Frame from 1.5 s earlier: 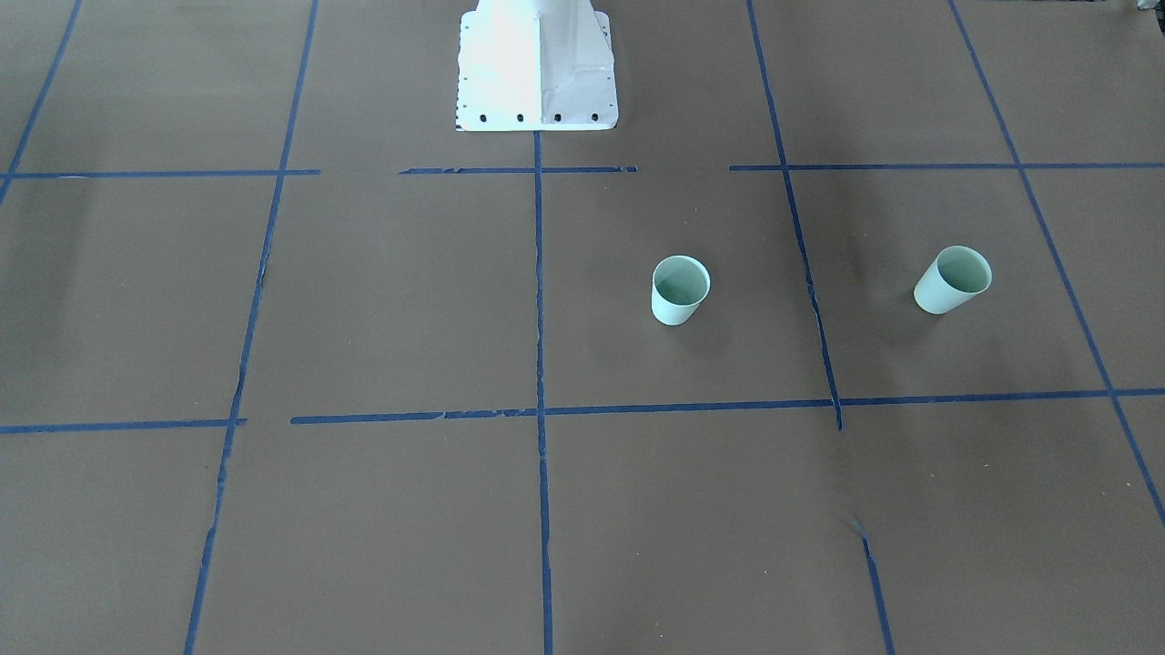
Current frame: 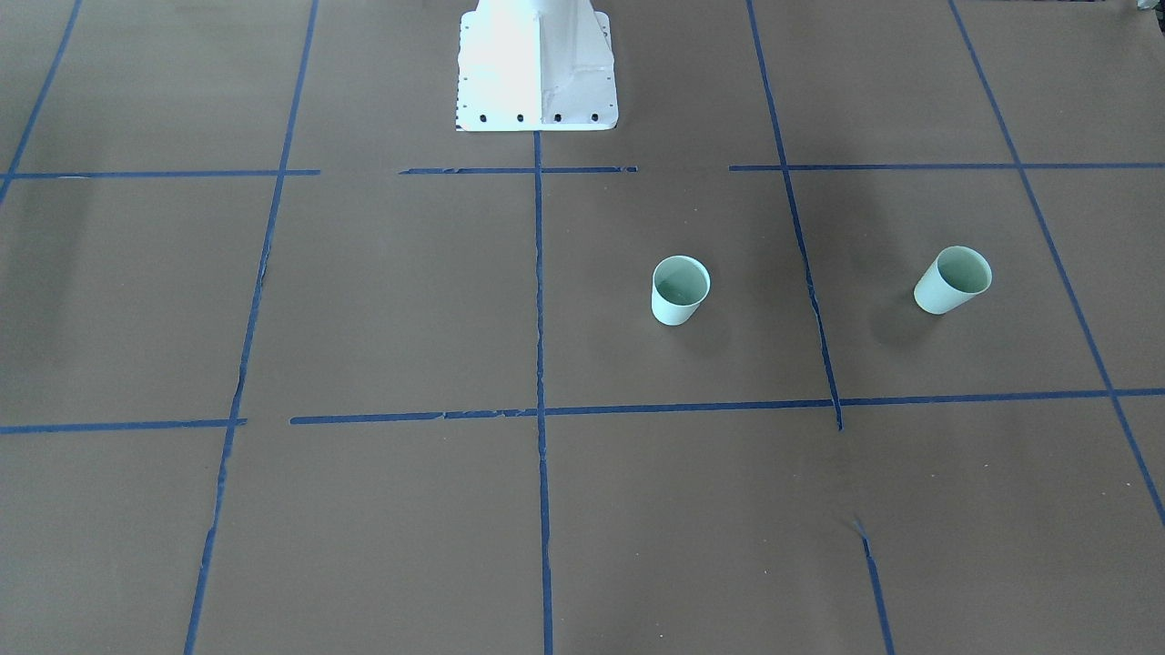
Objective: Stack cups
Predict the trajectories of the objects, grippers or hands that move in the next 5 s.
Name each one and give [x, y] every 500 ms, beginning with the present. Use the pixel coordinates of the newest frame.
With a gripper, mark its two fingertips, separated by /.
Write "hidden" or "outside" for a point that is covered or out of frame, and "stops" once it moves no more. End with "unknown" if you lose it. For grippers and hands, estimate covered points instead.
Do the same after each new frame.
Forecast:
mint green cup: [952, 280] [952, 280] [952, 280] [952, 280] [948, 275] [927, 261] [885, 234] [836, 210] [719, 229] [697, 247] [688, 261]
robot's left gripper: outside/[1156, 240] [1105, 263]/[1042, 260] [1042, 267]/[984, 264] [1007, 271]/[951, 266] [978, 276]/[952, 273] [962, 261]/[960, 261] [978, 231]/[976, 231] [842, 205]/[840, 205] [731, 230]/[729, 231] [713, 245]/[711, 245] [708, 255]/[706, 255]

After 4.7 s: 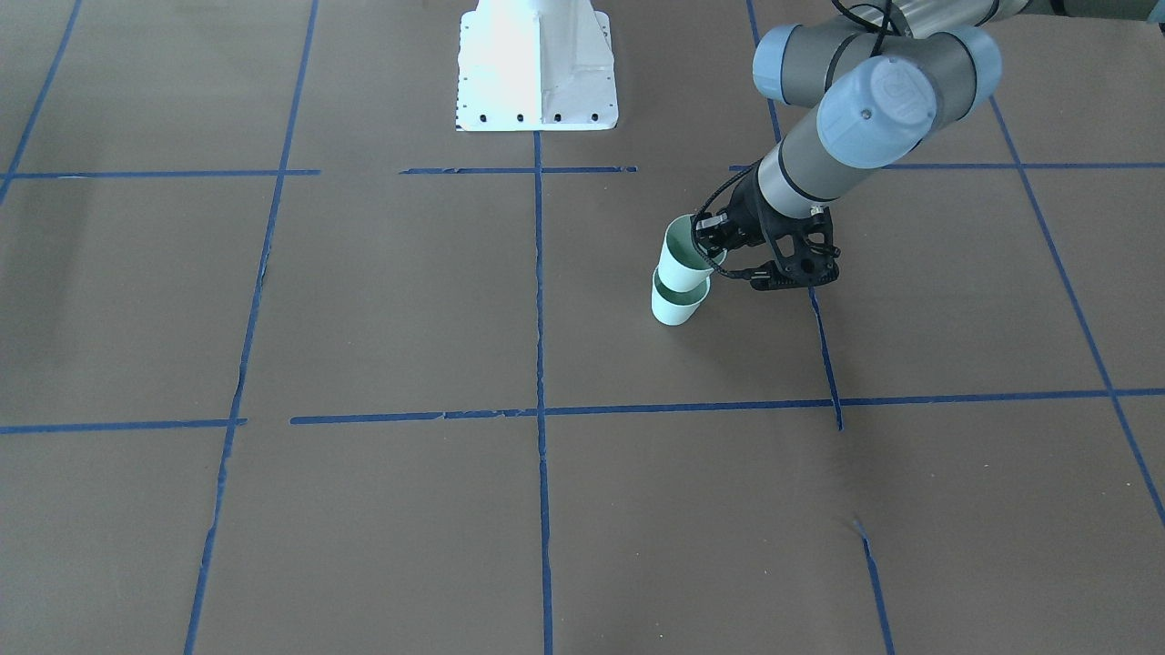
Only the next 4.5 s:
mint green cup: [690, 253] [687, 264] [684, 276] stops
robot's left gripper: [709, 250]/[707, 250] [708, 256]/[706, 256] [718, 257]/[698, 258] [829, 279]/[765, 276] [1061, 318]/[982, 300] outside/[1153, 310] outside outside outside outside

